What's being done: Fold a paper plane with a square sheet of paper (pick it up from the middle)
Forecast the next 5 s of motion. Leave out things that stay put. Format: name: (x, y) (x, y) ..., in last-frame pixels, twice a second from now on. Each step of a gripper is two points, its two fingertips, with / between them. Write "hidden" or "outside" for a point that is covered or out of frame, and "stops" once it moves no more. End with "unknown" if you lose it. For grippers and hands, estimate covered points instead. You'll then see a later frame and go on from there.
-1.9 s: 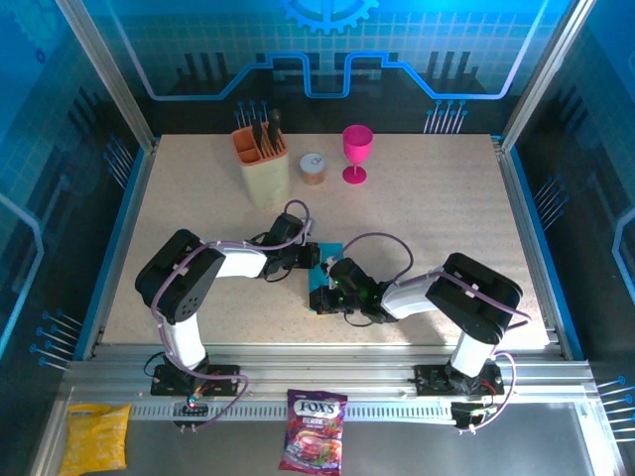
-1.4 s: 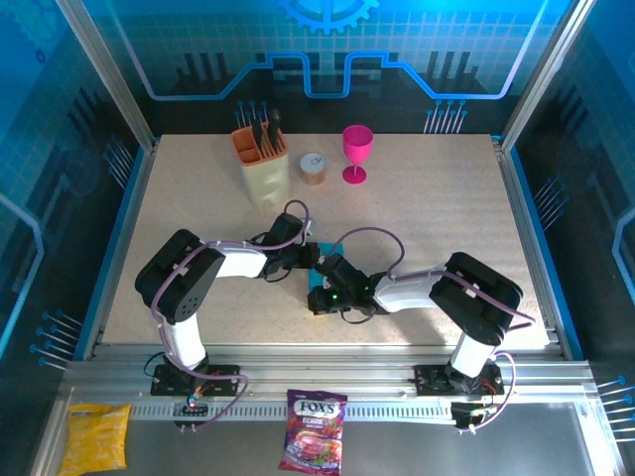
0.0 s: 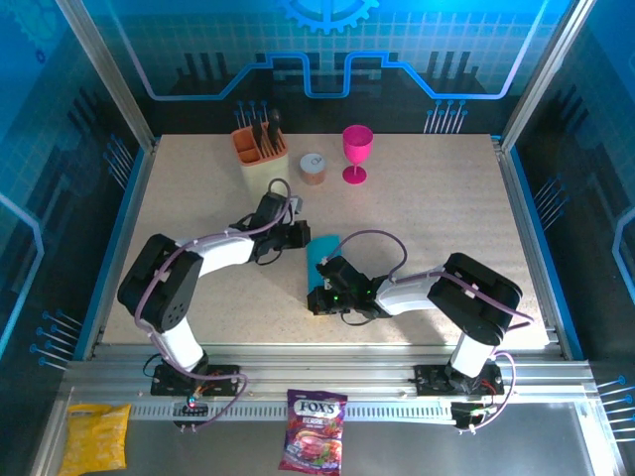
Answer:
blue folded paper: (324, 272) (323, 275) (325, 275) (327, 275) (328, 275) (328, 275) (328, 276) (329, 278) (330, 287) stops
robot's left gripper: (308, 235)/(308, 235) (314, 249)/(314, 249) (313, 250)/(314, 250) (314, 249)/(314, 249) (314, 249)/(314, 249) (314, 250)/(314, 250) (314, 250)/(315, 250) (315, 256)/(315, 256) (317, 261)/(317, 261) (317, 255)/(318, 255) (317, 276)/(317, 276)
robot's right gripper: (310, 305)/(311, 305) (310, 306)/(310, 306) (313, 307)/(314, 307) (313, 280)/(314, 280) (310, 285)/(311, 285) (311, 292)/(311, 292) (315, 312)/(316, 312) (337, 299)/(337, 299) (321, 295)/(322, 295) (318, 303)/(319, 303) (318, 303)/(319, 303)

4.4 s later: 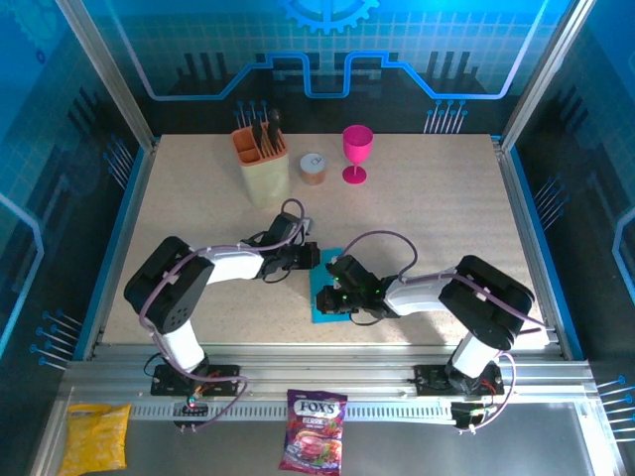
robot's left gripper: (318, 257)/(318, 257) (316, 275)/(316, 275) (319, 277)/(320, 277) (320, 263)/(320, 263) (317, 250)/(317, 250) (309, 244)/(310, 244) (322, 252)/(322, 252) (319, 248)/(319, 247) (319, 243)/(319, 243) (317, 254)/(317, 254) (316, 253)/(316, 253)

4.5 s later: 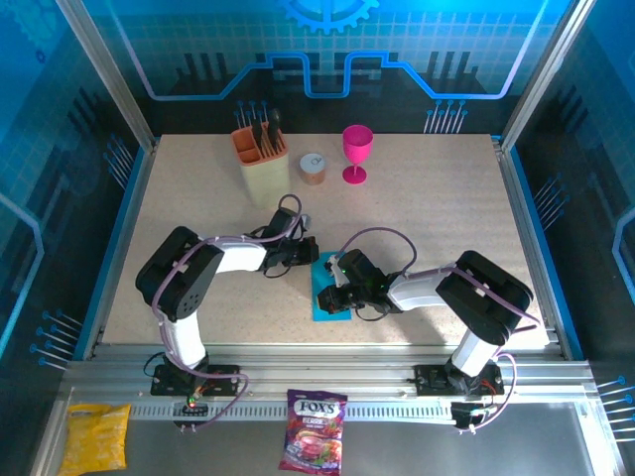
robot's left gripper: (317, 254)/(317, 254) (316, 253)/(316, 253) (316, 253)/(316, 253) (316, 253)/(317, 253) (317, 253)/(317, 253) (317, 253)/(317, 253) (318, 252)/(318, 251) (318, 251)/(318, 251) (317, 251)/(317, 251) (324, 273)/(324, 273) (327, 274)/(327, 274)
robot's right gripper: (320, 304)/(320, 303) (320, 300)/(320, 300) (312, 283)/(312, 283) (312, 285)/(312, 285) (312, 300)/(313, 300) (316, 317)/(317, 317) (330, 328)/(330, 328) (322, 298)/(322, 298) (321, 305)/(322, 305) stops

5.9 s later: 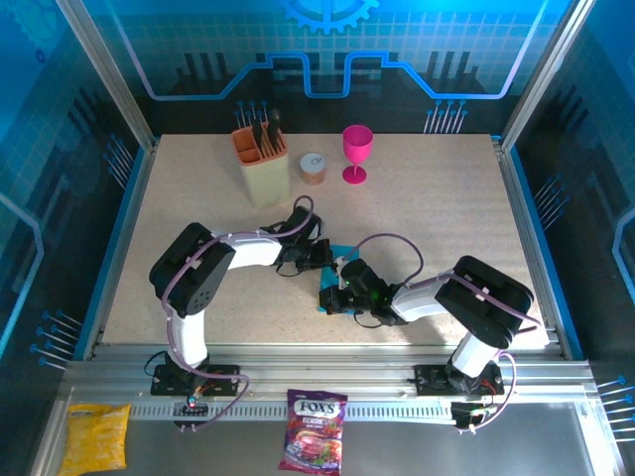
robot's left gripper: (329, 260)/(329, 260) (325, 243)/(325, 243) (312, 216)/(312, 216) (288, 226)/(301, 223) (299, 264)/(328, 267) (285, 273)/(318, 276) (281, 274)/(314, 277) (292, 278)/(325, 278) (308, 256)/(342, 258) (324, 256)/(354, 262) (326, 253)/(355, 258)
robot's right gripper: (321, 300)/(321, 300) (319, 299)/(320, 299) (313, 302)/(314, 302) (323, 269)/(325, 269) (347, 274)/(370, 274) (373, 277)/(396, 283) (365, 280)/(387, 285) (362, 272)/(382, 278) (368, 266)/(387, 273) (370, 290)/(383, 296) (359, 300)/(366, 302)

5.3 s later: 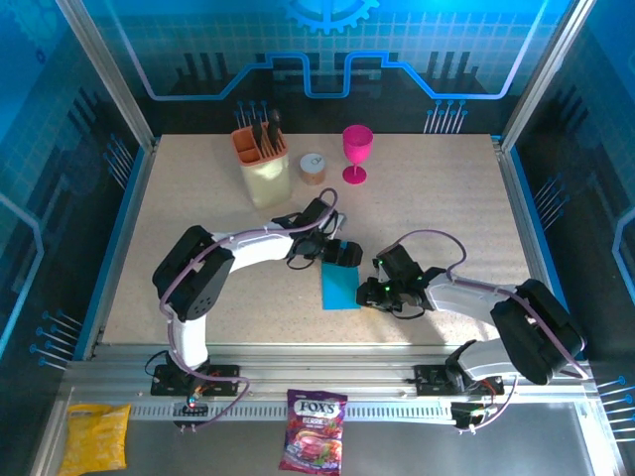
robot's right gripper: (358, 300)/(365, 302) (358, 301)/(364, 303) (353, 297)/(359, 299) (354, 296)/(364, 300) (350, 301)/(360, 303) (351, 296)/(367, 301) (354, 300)/(366, 303) (354, 298)/(362, 300) (351, 293)/(360, 295) (350, 286)/(359, 289) (350, 280)/(358, 283)

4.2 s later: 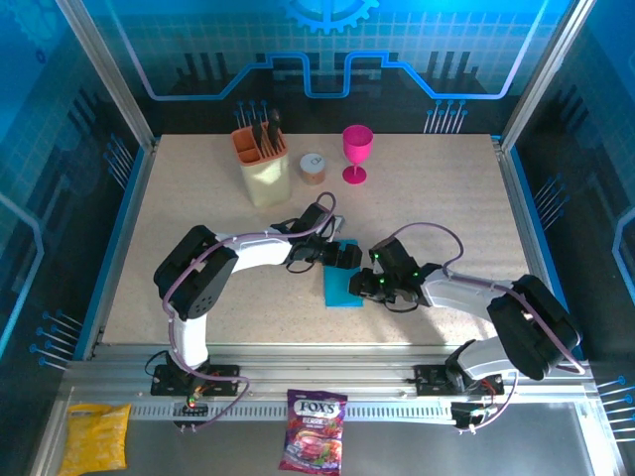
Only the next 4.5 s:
robot's left gripper: (328, 256)/(356, 260) (328, 256)/(356, 260) (326, 254)/(354, 257) (326, 254)/(354, 256) (325, 253)/(353, 255) (314, 249)/(343, 251) (320, 286)/(344, 301) (336, 280)/(359, 299) (349, 282)/(358, 290) (353, 285)/(353, 285)
robot's right gripper: (351, 289)/(360, 292) (350, 284)/(358, 287) (350, 278)/(356, 282) (351, 276)/(357, 279) (350, 274)/(354, 276) (351, 269)/(351, 269) (354, 268)/(354, 268) (354, 271)/(354, 271) (353, 271)/(353, 271) (353, 267)/(362, 273)

